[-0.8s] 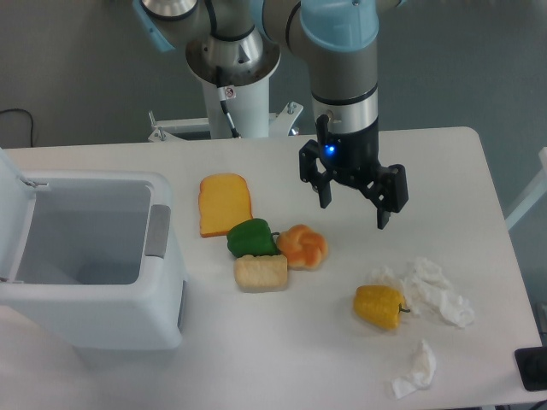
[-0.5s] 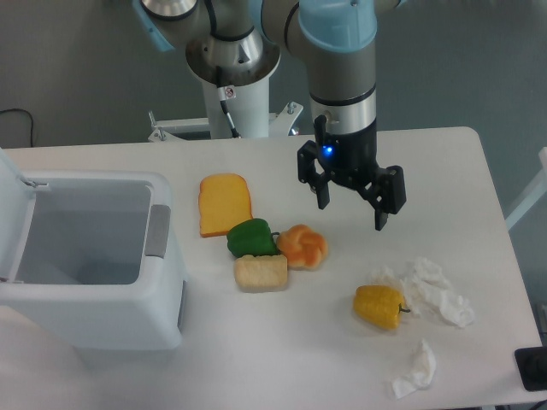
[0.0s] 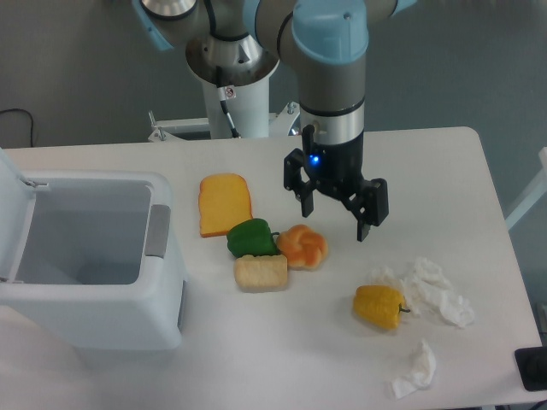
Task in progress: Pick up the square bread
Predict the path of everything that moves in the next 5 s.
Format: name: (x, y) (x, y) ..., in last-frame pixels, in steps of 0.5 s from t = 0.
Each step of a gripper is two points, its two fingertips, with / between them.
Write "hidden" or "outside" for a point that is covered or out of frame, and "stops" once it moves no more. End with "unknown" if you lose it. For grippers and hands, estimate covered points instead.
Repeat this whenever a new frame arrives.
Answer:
pale square bread block: (261, 272) (261, 272) (261, 272) (261, 272) (261, 272) (261, 272) (261, 272) (261, 272) (262, 274) (267, 279) (286, 285)
gripper: (361, 235)/(310, 213) (341, 245)/(294, 221) (320, 253)/(277, 226) (307, 264)/(266, 236) (295, 281)/(258, 251) (282, 284)/(248, 253) (272, 286)/(239, 255) (268, 284)/(237, 253) (263, 281)/(242, 261) (255, 279)/(255, 279) (269, 285)/(269, 285)

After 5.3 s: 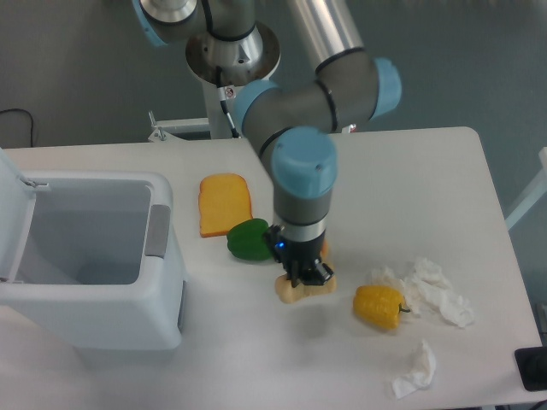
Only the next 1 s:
pale square bread block: (305, 286) (339, 269) (359, 255)
gripper: (293, 281)/(293, 281) (325, 265)/(325, 265) (347, 249)/(347, 249)

